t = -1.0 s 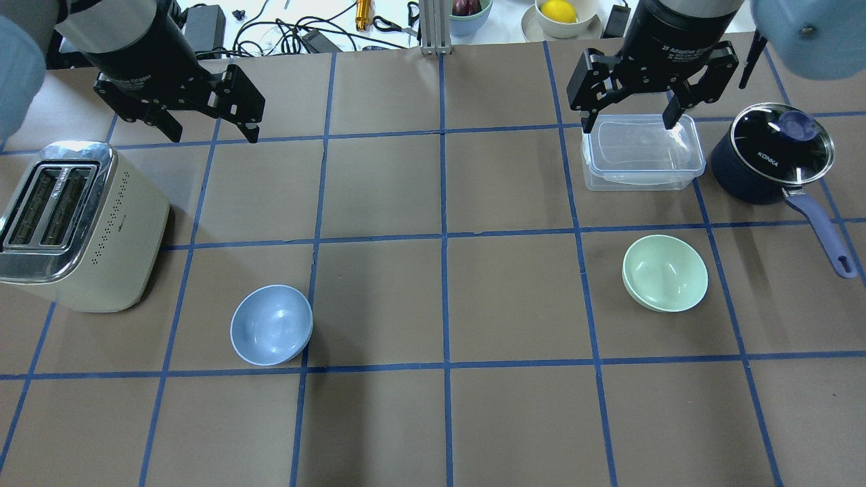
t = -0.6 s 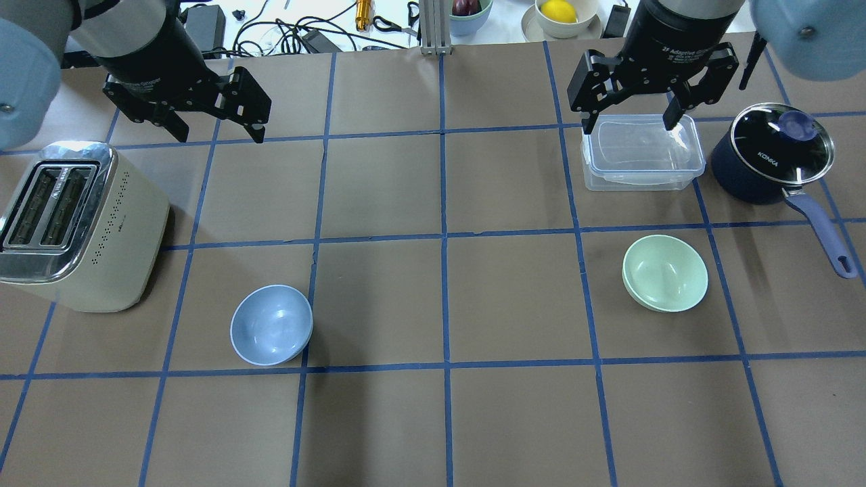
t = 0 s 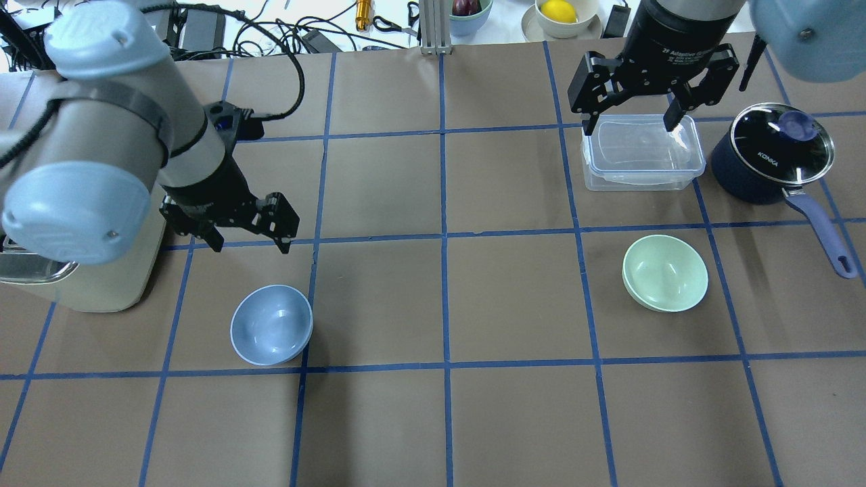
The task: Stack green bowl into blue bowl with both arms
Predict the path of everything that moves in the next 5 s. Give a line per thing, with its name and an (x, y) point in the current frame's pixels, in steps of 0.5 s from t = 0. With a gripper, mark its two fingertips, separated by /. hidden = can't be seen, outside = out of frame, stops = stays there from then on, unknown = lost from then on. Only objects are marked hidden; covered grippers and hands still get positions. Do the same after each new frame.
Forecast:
blue bowl: (272, 325) (272, 325) (269, 327) (266, 329) (265, 312) (319, 252) (384, 215) (408, 213) (419, 218) (430, 222) (432, 223)
green bowl: (664, 273) (664, 273) (664, 273) (664, 273) (664, 273) (664, 273) (664, 273) (660, 270) (655, 265) (649, 261) (579, 240)
robot's left gripper: (222, 241)/(284, 242) (248, 311)/(304, 312) (270, 337)/(321, 338) (287, 338)/(316, 340) (304, 313)/(307, 313) (348, 255)/(351, 255) (426, 202)/(429, 202) (457, 224)/(461, 223) (449, 201)/(476, 200) (356, 157)/(410, 152) (211, 157)/(279, 156)
robot's right gripper: (590, 129)/(664, 126) (589, 132)/(663, 128) (589, 134)/(663, 130) (597, 139)/(671, 135) (606, 152)/(679, 147) (619, 156)/(691, 153) (668, 208)/(733, 211) (684, 259)/(740, 264) (677, 269)/(713, 272) (689, 267)/(691, 267) (630, 214)/(632, 215)

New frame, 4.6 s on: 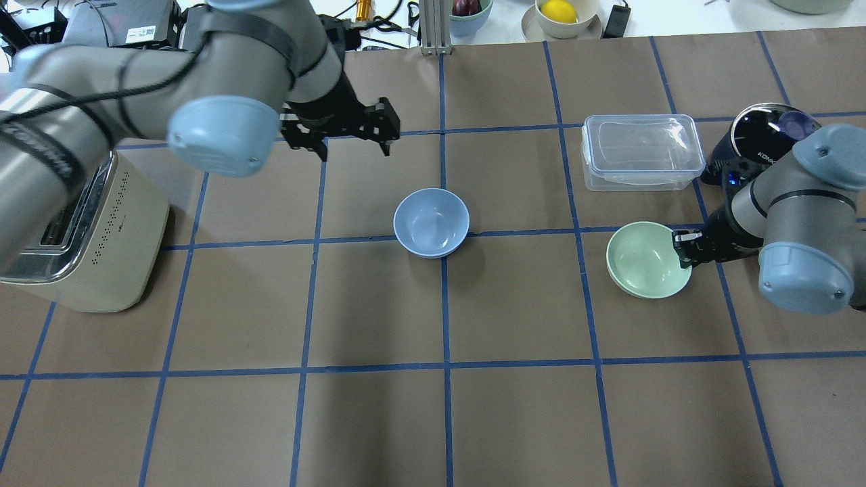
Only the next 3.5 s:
green bowl: (648, 260) (564, 235) (479, 211) (432, 214) stops
robot's left gripper: (328, 155)/(385, 150) (201, 160)/(270, 160) (187, 165)/(258, 166) (192, 150)/(261, 154) (194, 150)/(262, 154) (190, 144)/(259, 148) (187, 143)/(257, 146) (182, 130)/(253, 132)
robot's right gripper: (684, 261)/(687, 261) (612, 209)/(614, 210) (509, 210)/(511, 210) (470, 221)/(473, 222) (461, 213)/(482, 219) (487, 175)/(543, 183) (555, 146)/(622, 145) (576, 139)/(649, 136)

